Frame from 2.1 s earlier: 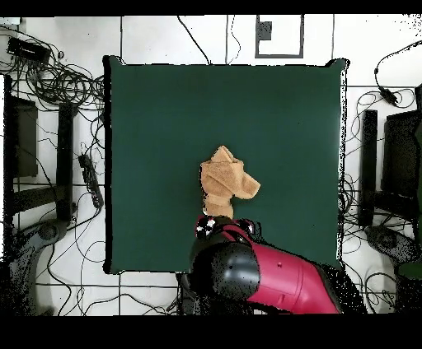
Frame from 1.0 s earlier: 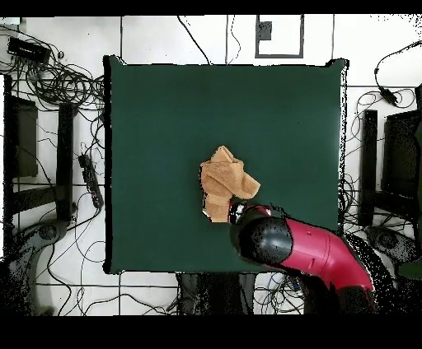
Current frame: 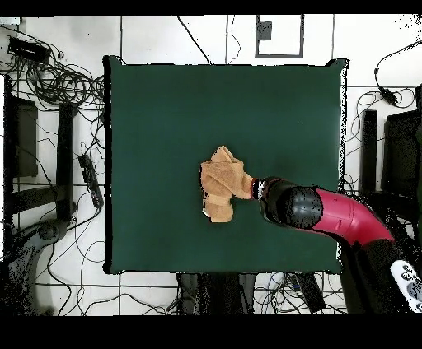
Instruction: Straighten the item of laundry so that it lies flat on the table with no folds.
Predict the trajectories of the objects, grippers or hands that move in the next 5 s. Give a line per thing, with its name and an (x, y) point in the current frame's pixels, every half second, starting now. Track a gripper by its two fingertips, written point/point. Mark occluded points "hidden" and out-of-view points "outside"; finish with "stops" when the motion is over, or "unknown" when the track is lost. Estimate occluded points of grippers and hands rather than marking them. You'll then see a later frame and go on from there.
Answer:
gripper: (265, 182)/(265, 182) (258, 169)/(259, 169) (248, 162)/(262, 161) (249, 156)/(263, 155) (252, 149)/(266, 148) (249, 148)/(262, 147) (245, 163)/(258, 161) (241, 170)/(254, 167) (249, 174)/(261, 171) (256, 175)/(269, 172) (252, 181)/(264, 178)

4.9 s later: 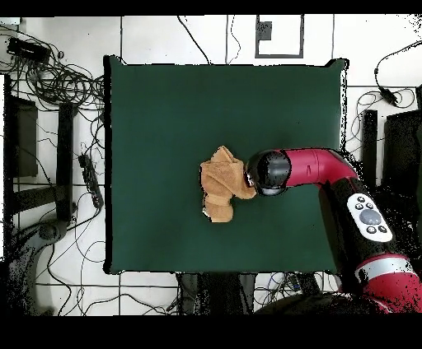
gripper: (253, 179)/(265, 176) (250, 185)/(262, 183) (250, 185)/(262, 182) (250, 185)/(262, 182) (257, 183)/(257, 183) (257, 183)/(257, 183) (257, 183)/(257, 183) (258, 183)/(258, 183) (260, 184)/(260, 184) stops

